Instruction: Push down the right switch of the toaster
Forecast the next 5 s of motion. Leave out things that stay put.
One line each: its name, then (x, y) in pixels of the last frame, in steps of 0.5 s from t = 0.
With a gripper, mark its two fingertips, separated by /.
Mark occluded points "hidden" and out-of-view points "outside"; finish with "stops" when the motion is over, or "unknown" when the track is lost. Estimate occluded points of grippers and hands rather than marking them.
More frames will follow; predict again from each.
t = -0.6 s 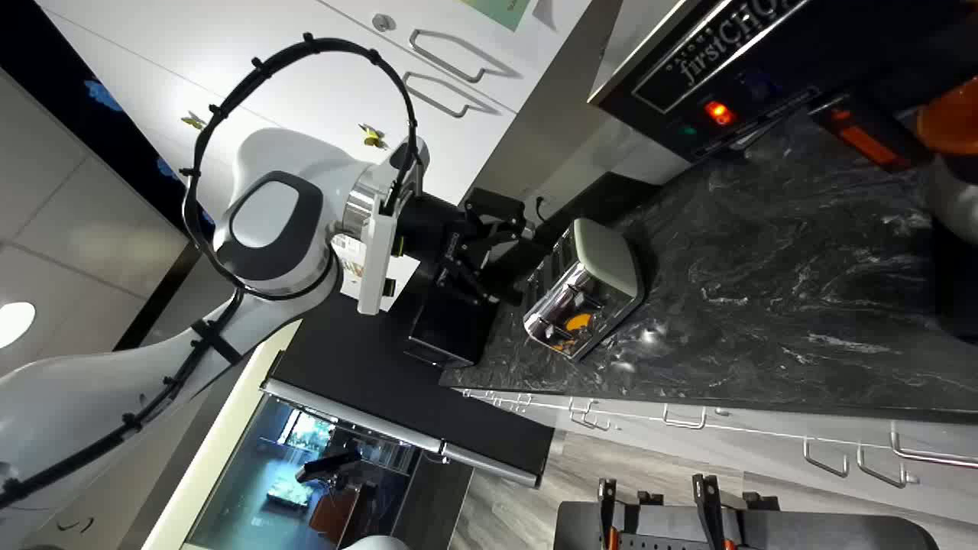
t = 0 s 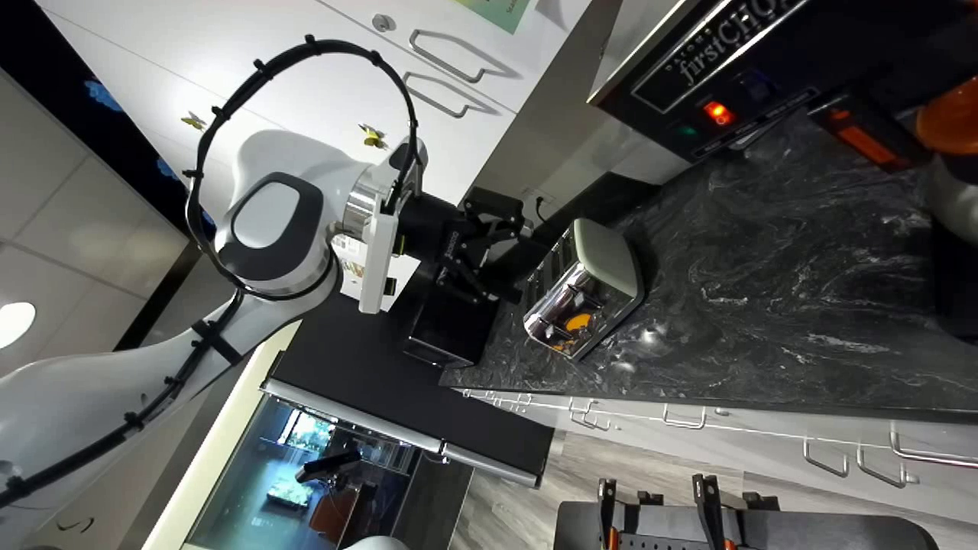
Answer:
gripper: (551, 248)/(522, 297) (522, 242)/(499, 285) (510, 266)/(489, 297) (520, 280)/(499, 308) (521, 280)/(500, 308) (523, 280)/(510, 297) (531, 287)/(530, 289) (548, 293)/(548, 293) (563, 300)/(563, 300) (572, 298)/(572, 298) (581, 299)/(581, 299)

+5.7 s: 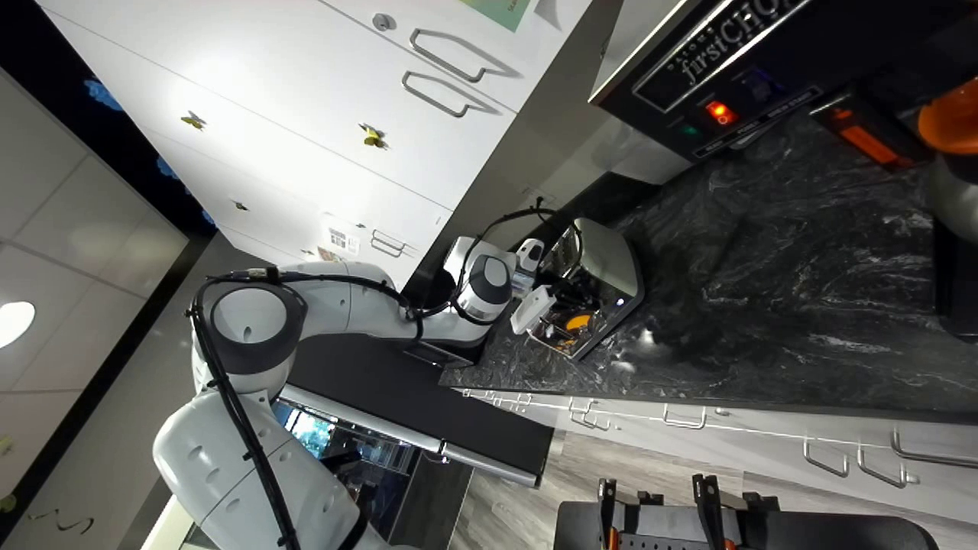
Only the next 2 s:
gripper: (596, 305)/(596, 305) (596, 305)/(596, 306) (598, 306)/(598, 306) (569, 294)/(568, 295) (521, 306)/(521, 306)

